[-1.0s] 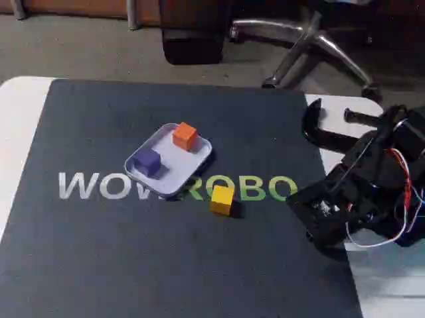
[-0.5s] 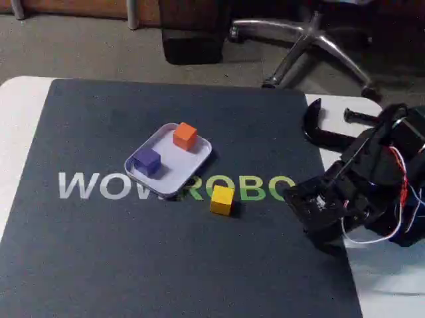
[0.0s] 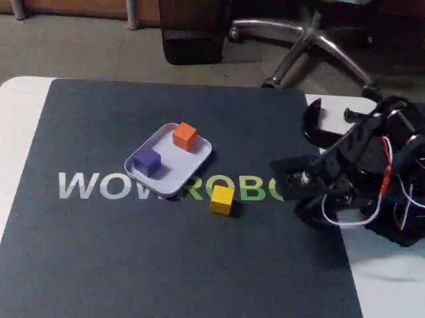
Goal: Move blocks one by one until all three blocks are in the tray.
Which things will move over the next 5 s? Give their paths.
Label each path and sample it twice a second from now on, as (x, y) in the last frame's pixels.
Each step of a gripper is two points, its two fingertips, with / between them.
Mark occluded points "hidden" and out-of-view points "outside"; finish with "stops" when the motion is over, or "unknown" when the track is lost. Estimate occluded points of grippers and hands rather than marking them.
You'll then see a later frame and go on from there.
yellow block: (222, 200) (222, 200) (222, 200) (222, 200) (222, 200) (222, 200) (222, 200) (222, 200) (221, 200) (208, 194) (187, 183)
gripper: (296, 214)/(296, 214) (291, 186)/(291, 186) (314, 165)/(314, 165) (270, 174)/(270, 174) (233, 188)/(231, 204) (220, 175)/(216, 196) (220, 183)/(217, 210) (224, 187)/(221, 214) (220, 195)/(218, 219) (212, 196)/(209, 210) (182, 171)/(175, 182)

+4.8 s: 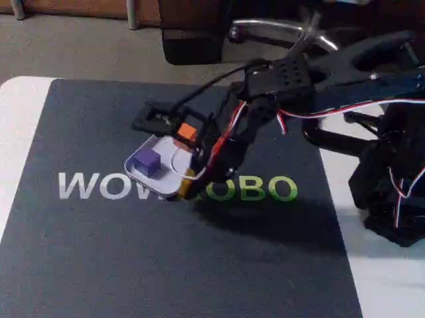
yellow block: (190, 185) (182, 180) (174, 176) stops
gripper: (190, 184)/(186, 197) (178, 157)/(169, 166) (171, 156)/(157, 170) (168, 159)/(150, 184) (198, 167)/(198, 204) (233, 166)/(242, 210) (251, 161)/(263, 206) (262, 191)/(279, 231) (289, 215)/(305, 241) (296, 212)/(296, 212) (292, 200)/(293, 200)

